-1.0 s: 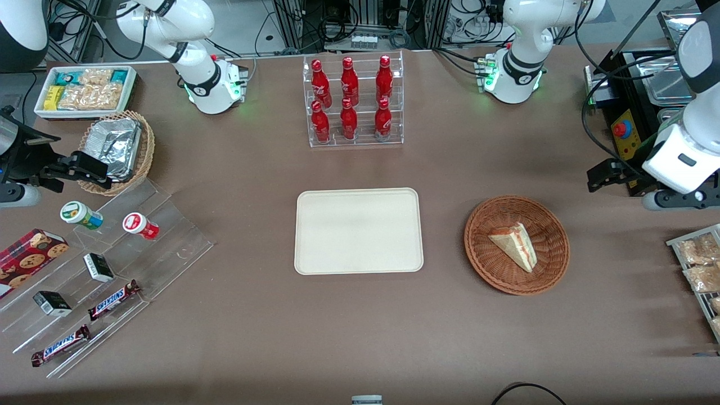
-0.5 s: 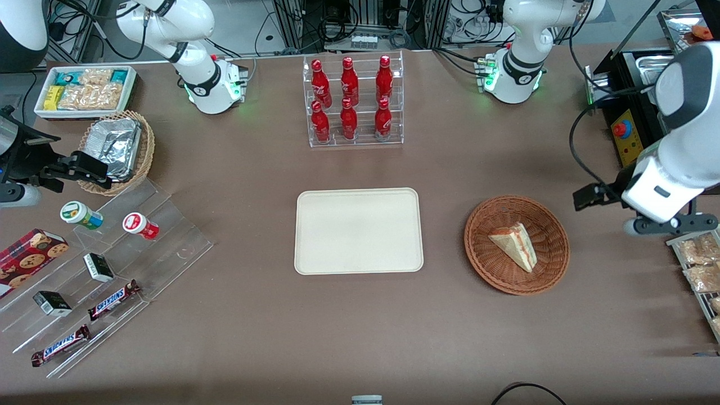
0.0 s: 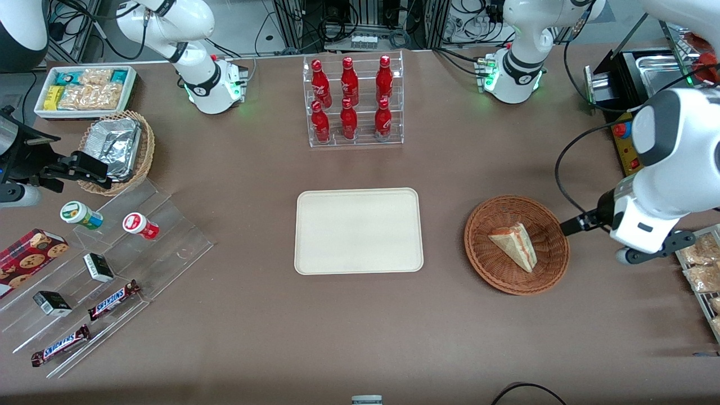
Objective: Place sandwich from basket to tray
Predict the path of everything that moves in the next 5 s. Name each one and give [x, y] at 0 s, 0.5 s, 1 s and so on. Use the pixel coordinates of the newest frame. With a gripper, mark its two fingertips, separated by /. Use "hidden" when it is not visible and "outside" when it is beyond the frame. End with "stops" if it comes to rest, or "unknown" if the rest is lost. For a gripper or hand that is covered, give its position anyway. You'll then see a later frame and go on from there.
triangular sandwich: [515, 245] [515, 245] [515, 245] [515, 245] [515, 245] [515, 245] [515, 245] [515, 245] [516, 246] [505, 246] [477, 243]
gripper: [565, 230]/[602, 218] [542, 246]/[571, 227] [517, 241]/[543, 221] [516, 244]/[539, 223] [508, 243]/[530, 223] [508, 240]/[529, 220] [501, 243]/[523, 224] [503, 243]/[524, 224] [510, 238]/[517, 232] [518, 236]/[522, 232] [489, 227]/[494, 224]

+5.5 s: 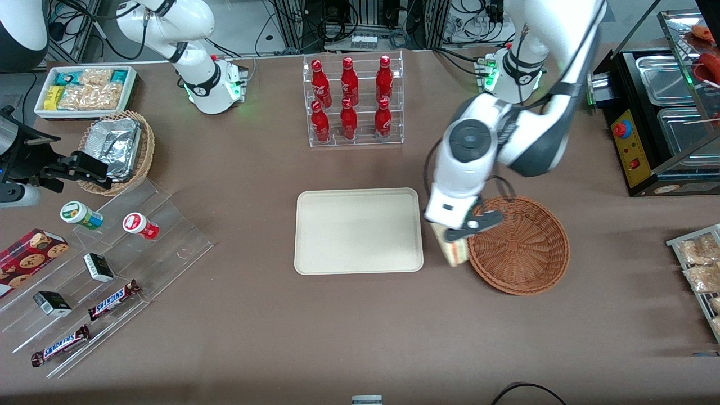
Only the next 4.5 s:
triangular sandwich: [450, 241] [421, 238] [391, 234] [375, 233] stops
gripper: [444, 221]/[448, 219] [390, 213]/[394, 212] [372, 216]/[376, 215] [371, 218]/[376, 217] [356, 217]/[382, 215] [361, 211]/[394, 206] [418, 199]/[458, 192] [499, 193]/[543, 185] [576, 181]/[622, 181] [596, 174]/[640, 175]

